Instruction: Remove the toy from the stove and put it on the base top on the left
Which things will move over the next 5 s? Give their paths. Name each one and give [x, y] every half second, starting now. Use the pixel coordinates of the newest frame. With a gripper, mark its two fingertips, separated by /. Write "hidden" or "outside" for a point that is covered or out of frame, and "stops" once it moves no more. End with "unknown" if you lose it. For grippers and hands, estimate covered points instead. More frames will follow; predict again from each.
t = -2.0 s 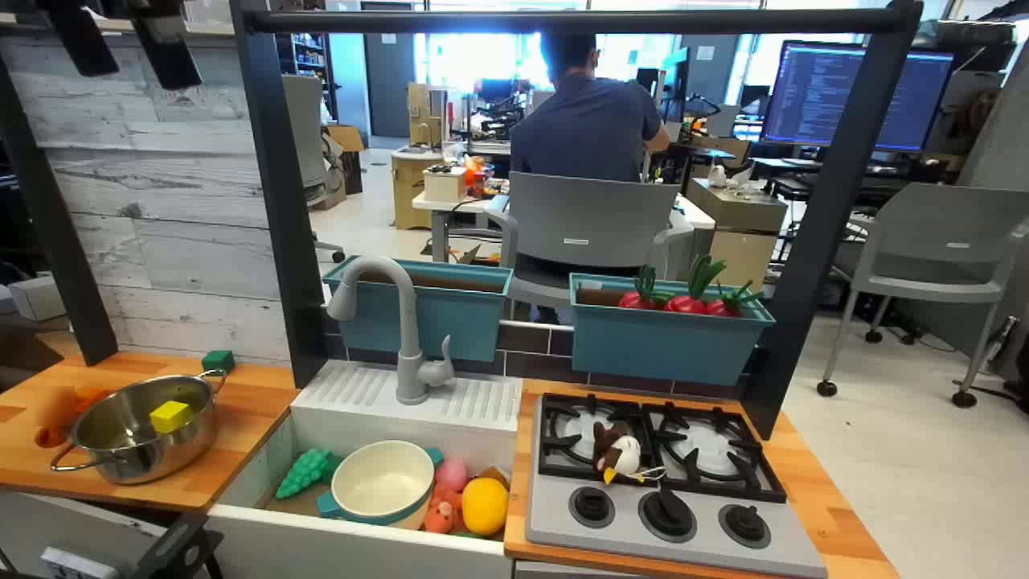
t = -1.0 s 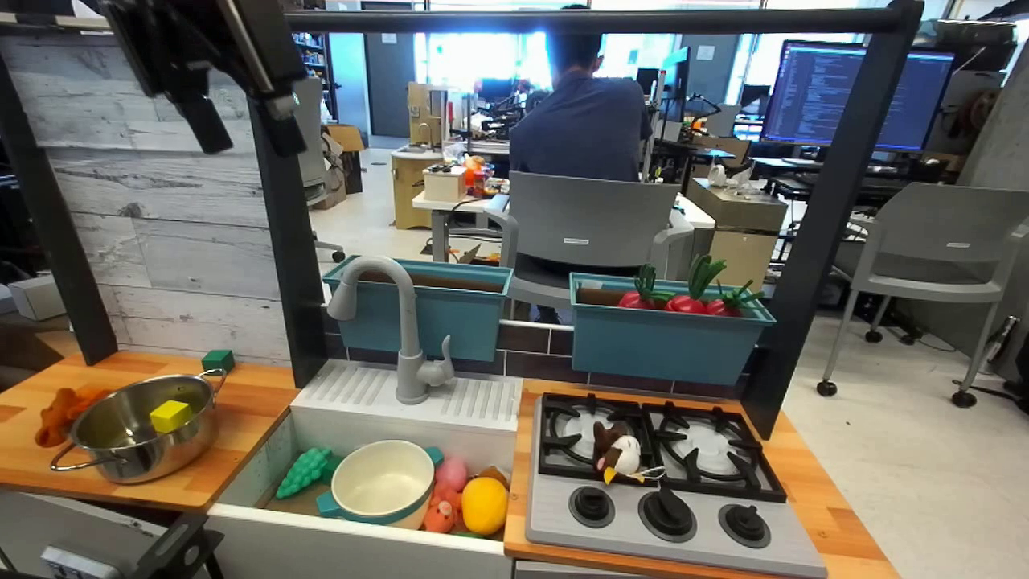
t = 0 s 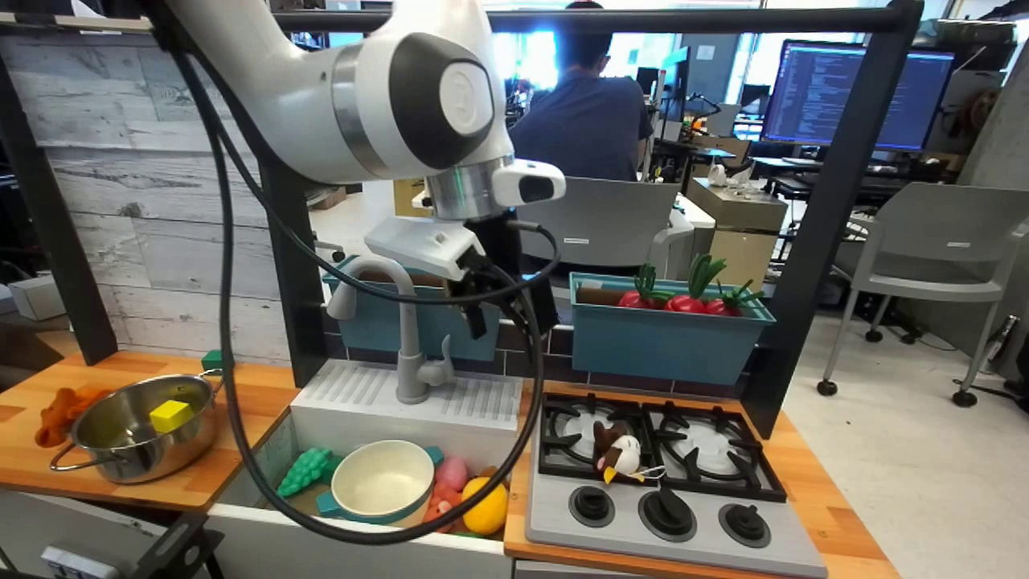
brown and white plush eagle: [617, 452] [617, 452] [617, 452] [632, 453] [645, 454] [657, 454] [667, 454] stops
gripper: [535, 360]/[483, 340] [629, 415]/[573, 382] [604, 424]/[555, 391] [597, 436]/[559, 403] [655, 428]/[612, 393] [672, 418]/[626, 384] [679, 467]/[635, 428] [700, 474]/[667, 431] [700, 459]/[671, 418] [680, 480]/[656, 440] [698, 469]/[685, 448]

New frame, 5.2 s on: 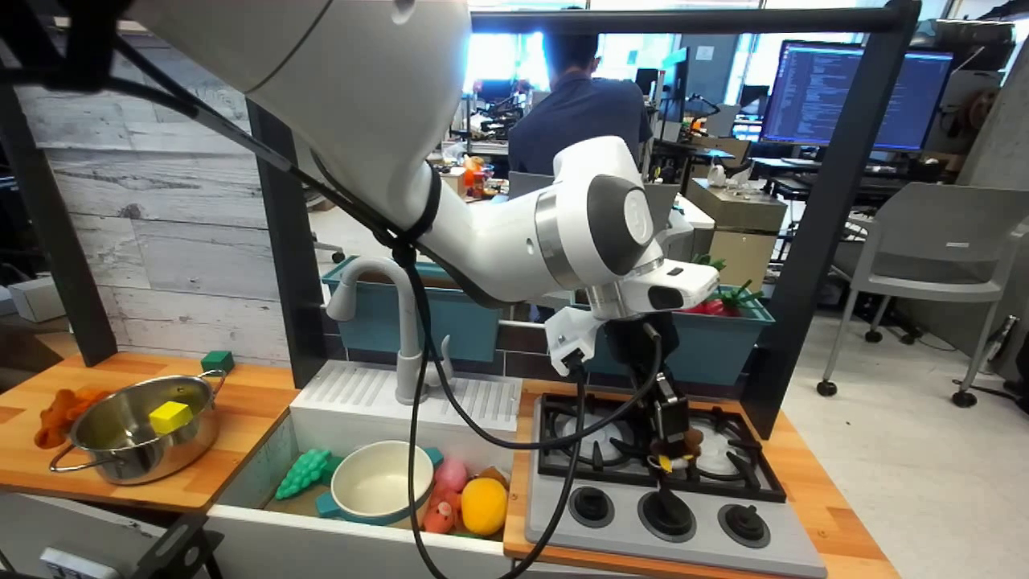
brown and white plush eagle: [675, 449] [625, 403] [573, 362] [503, 351] [419, 335] [324, 311] [336, 314] [331, 328] [318, 340] [285, 309] [244, 287]
gripper: [684, 458]/[676, 447] [617, 403]/[611, 398] [579, 374]/[571, 371] [542, 372]/[532, 371] [419, 341]/[408, 341] [316, 303]/[304, 304] [340, 310]/[329, 312] [350, 327]/[339, 329] [327, 337]/[314, 342] [294, 308]/[283, 312] [249, 281]/[239, 285]

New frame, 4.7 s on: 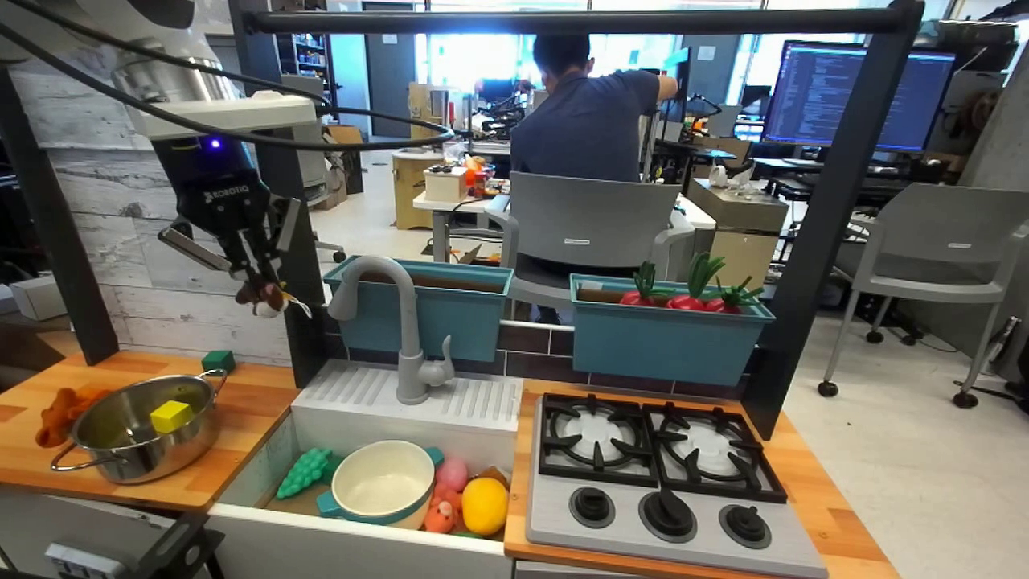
brown and white plush eagle: [264, 296] [237, 284] [252, 302] [227, 284] [143, 264] [155, 295] [167, 311] [173, 327] [182, 351] [235, 386] [240, 391]
gripper: [276, 295]/[265, 299] [250, 281]/[241, 286] [266, 299]/[259, 304] [251, 285]/[242, 290] [158, 258]/[148, 264] [165, 289]/[157, 295] [186, 310]/[182, 316] [184, 320]/[181, 325] [178, 339]/[177, 343] [182, 335]/[183, 351] [182, 335]/[183, 351]

